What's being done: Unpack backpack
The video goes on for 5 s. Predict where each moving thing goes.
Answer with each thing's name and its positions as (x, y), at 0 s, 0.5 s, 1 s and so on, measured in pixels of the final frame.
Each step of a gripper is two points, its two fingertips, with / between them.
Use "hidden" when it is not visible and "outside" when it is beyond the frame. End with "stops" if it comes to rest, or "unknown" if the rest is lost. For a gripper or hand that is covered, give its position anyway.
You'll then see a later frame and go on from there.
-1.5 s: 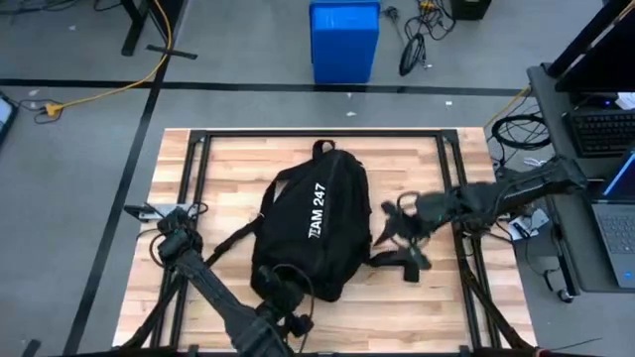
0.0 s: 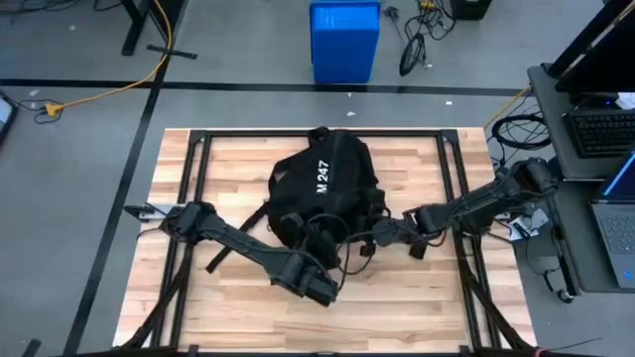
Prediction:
left gripper: (311, 211)/(314, 210) (318, 219)/(321, 219) (326, 228)/(329, 228) (328, 234)/(331, 234) (323, 235)/(328, 234) (313, 231)/(321, 229) (300, 223)/(312, 221) (282, 215)/(295, 216) (277, 213)/(287, 219) (285, 218)/(289, 222) (283, 222)/(285, 225)
right gripper: (342, 231)/(346, 244) (345, 231)/(349, 242) (348, 232)/(351, 241) (349, 233)/(352, 241) (350, 234)/(353, 242) (359, 228)/(362, 237) (373, 218)/(376, 229) (382, 209)/(384, 216) (388, 203)/(389, 207) stops

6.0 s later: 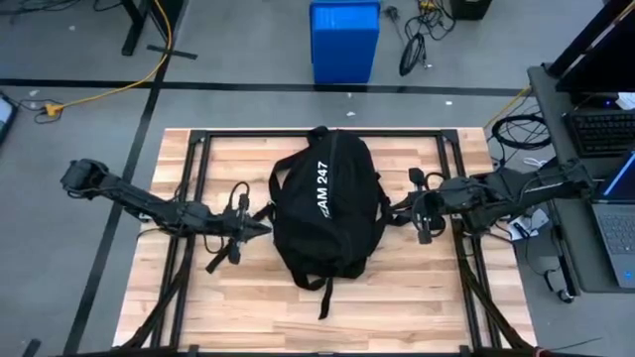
left gripper: (272, 229)/(272, 231) (270, 211)/(270, 213) (271, 210)/(271, 212) (268, 211)/(268, 213) (256, 211)/(256, 213) (250, 211)/(250, 213) stops

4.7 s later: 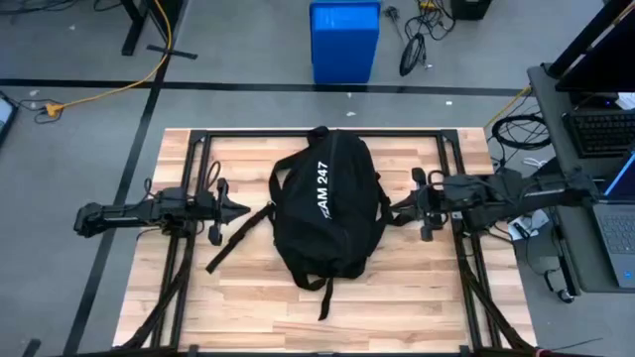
right gripper: (389, 206)/(390, 208) (389, 214)/(390, 216) (389, 221)/(390, 223) (389, 226)/(390, 228) (390, 223)/(391, 225) (392, 221)/(393, 223) (393, 220)/(394, 222) (394, 219)/(395, 221) (394, 219)/(395, 221) (394, 218)/(395, 220) (397, 213)/(397, 215)

